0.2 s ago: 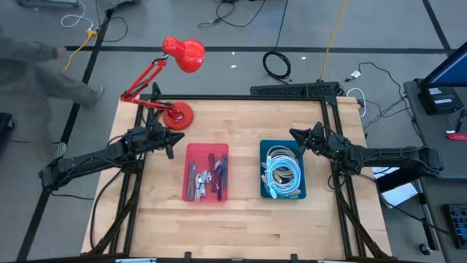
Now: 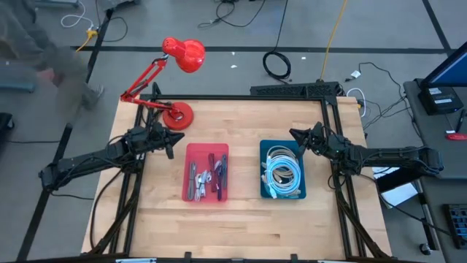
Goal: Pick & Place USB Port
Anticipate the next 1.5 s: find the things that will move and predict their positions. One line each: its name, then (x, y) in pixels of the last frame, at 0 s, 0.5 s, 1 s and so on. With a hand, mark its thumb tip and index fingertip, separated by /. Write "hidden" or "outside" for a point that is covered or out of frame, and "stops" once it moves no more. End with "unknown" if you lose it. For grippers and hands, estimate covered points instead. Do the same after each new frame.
human hand: (58, 75)/(55, 83) (118, 15)/(114, 21) outside outside

